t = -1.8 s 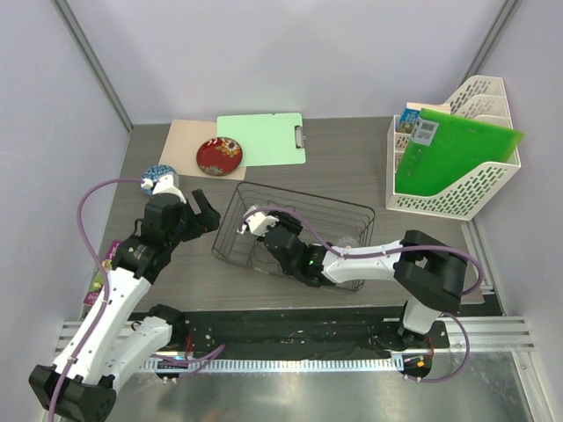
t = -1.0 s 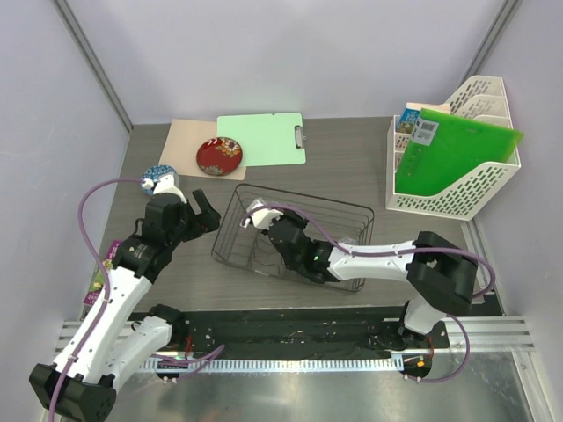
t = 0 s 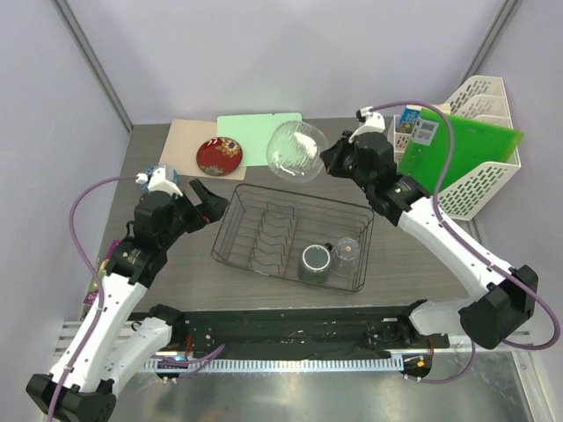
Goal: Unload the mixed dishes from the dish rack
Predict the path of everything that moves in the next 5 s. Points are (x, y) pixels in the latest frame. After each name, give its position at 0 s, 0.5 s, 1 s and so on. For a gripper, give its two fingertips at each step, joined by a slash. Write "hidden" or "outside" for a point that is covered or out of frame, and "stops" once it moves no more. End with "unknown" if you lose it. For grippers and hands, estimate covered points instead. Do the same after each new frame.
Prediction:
clear glass plate: (296, 152) (267, 180) (265, 186) (265, 185) (252, 160) (233, 147) (221, 149) (220, 154) stops
robot's left gripper: (201, 211)/(226, 200) (222, 196)/(244, 188) (234, 192)/(243, 189) (245, 192)/(245, 191) (223, 157)/(223, 157) (209, 145)/(209, 145) (206, 156)/(207, 155) (193, 161)/(204, 149) (182, 134)/(199, 116) (239, 190)/(266, 180) (271, 219)/(304, 224)
robot's right gripper: (322, 155)/(322, 155) (293, 181)/(293, 181) (291, 186)/(291, 186) (292, 192)/(294, 192) (302, 182)/(328, 184) (314, 204)/(340, 206) (317, 205)/(344, 205) (315, 210)/(342, 211) (320, 210)/(348, 211) (326, 209)/(354, 213) (346, 228)/(376, 232)

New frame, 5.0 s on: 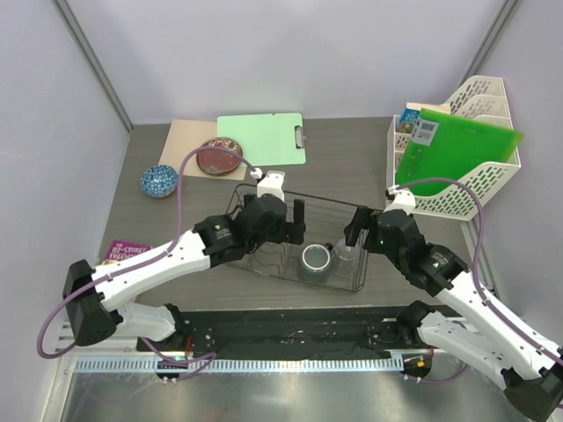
clear drinking glass: (346, 256) (346, 256) (344, 257) (344, 257) (345, 252) (331, 218) (306, 195) (289, 203) (289, 215) (289, 212) (216, 158)
robot's left gripper: (272, 222)/(305, 227) (272, 231)/(305, 236) (270, 234)/(302, 239) (269, 236)/(301, 240) (269, 236)/(302, 240) (260, 228)/(292, 227) (264, 222)/(283, 226) (267, 217)/(288, 221) (275, 210)/(290, 214) (298, 218)/(299, 219) (225, 162)/(227, 161)
robot's right gripper: (346, 230)/(376, 234) (334, 248)/(366, 246) (327, 245)/(359, 244) (331, 246)/(356, 247) (337, 247)/(361, 247) (332, 206)/(355, 207) (312, 181)/(324, 187) (299, 188)/(303, 194) (299, 201)/(301, 207) (297, 197)/(298, 204) (323, 192)/(345, 202)

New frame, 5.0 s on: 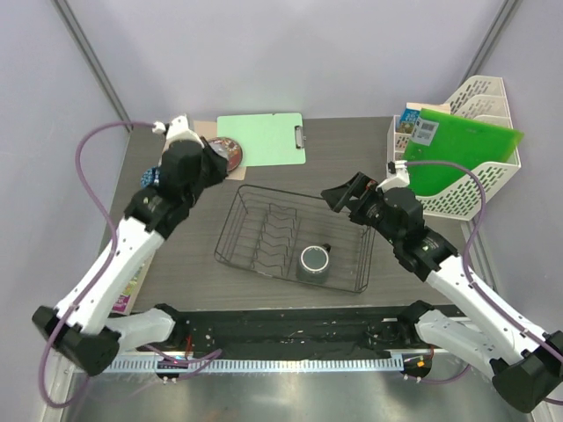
clear drinking glass: (214, 156) (190, 178) (198, 187) (197, 193) stops
robot's left gripper: (225, 162)/(227, 161) (201, 178)/(203, 177) (211, 191)/(213, 190) (201, 193)/(218, 188) (231, 164)/(258, 159) (278, 221)/(302, 229) (294, 238)/(316, 251) (289, 241)/(311, 253) (288, 245)/(309, 256) (298, 254)/(319, 268) (298, 260)/(319, 274)
robot's right gripper: (323, 192)/(345, 202) (330, 211)/(355, 220) (328, 216)/(354, 224) (327, 218)/(354, 225) (328, 219)/(356, 224) (331, 222)/(359, 228) (333, 227)/(361, 234) (327, 238)/(351, 246) (328, 245)/(349, 251) (323, 245)/(346, 252) (323, 244)/(340, 249)

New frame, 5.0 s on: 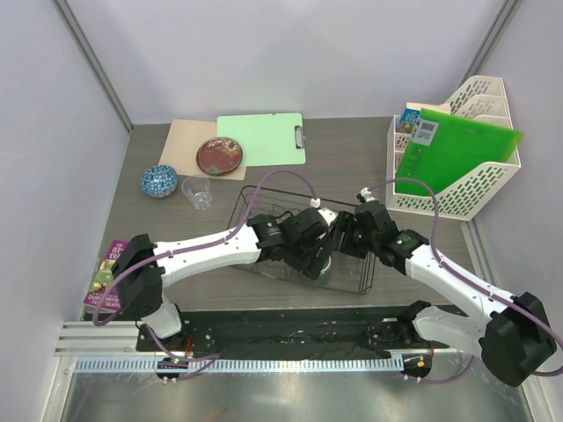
dark grey-green mug: (318, 265) (319, 264) (322, 262) (327, 259) (327, 258) (328, 258) (335, 261) (339, 255) (338, 246) (337, 239) (332, 237)
robot's left gripper: (298, 260)/(319, 274) (304, 259)/(323, 272) (309, 262)/(326, 274) (311, 259)/(330, 270) (301, 243)/(326, 256) (284, 241)/(311, 251) (284, 242)/(312, 251) (284, 243)/(311, 252) (283, 244)/(310, 253) (282, 243)/(309, 251) (260, 219)/(285, 215)
robot's right gripper: (323, 244)/(339, 249) (322, 242)/(335, 246) (316, 237)/(329, 241) (318, 236)/(336, 240) (316, 237)/(335, 239) (318, 237)/(336, 237) (329, 242)/(334, 241) (334, 228)/(338, 227) (334, 227)/(339, 227) (333, 218)/(338, 218) (333, 221)/(337, 220)

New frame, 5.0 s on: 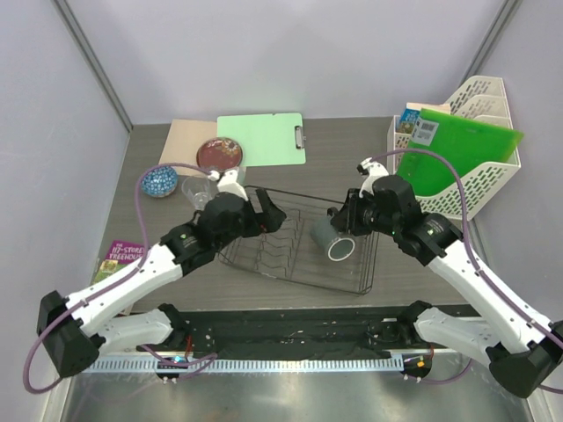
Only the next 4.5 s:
dark grey-green mug: (333, 236) (319, 238) (314, 241) (312, 241) (306, 238) (273, 197) (192, 179) (172, 213) (178, 225) (177, 226)
robot's left gripper: (260, 219)/(285, 215) (292, 217)/(304, 221) (303, 223)/(309, 230) (309, 233)/(308, 237) (307, 236)/(307, 237) (281, 193)/(282, 193) (203, 167)/(204, 166) (180, 203)/(182, 203) (188, 217)/(189, 216) (177, 224)/(194, 214)
robot's right gripper: (333, 221)/(337, 220) (325, 222)/(329, 222) (321, 225)/(324, 223) (320, 225)/(322, 224) (314, 224)/(324, 217) (339, 206)/(366, 206) (346, 212)/(375, 215) (341, 221)/(369, 223) (339, 224)/(366, 225) (338, 226)/(365, 228)

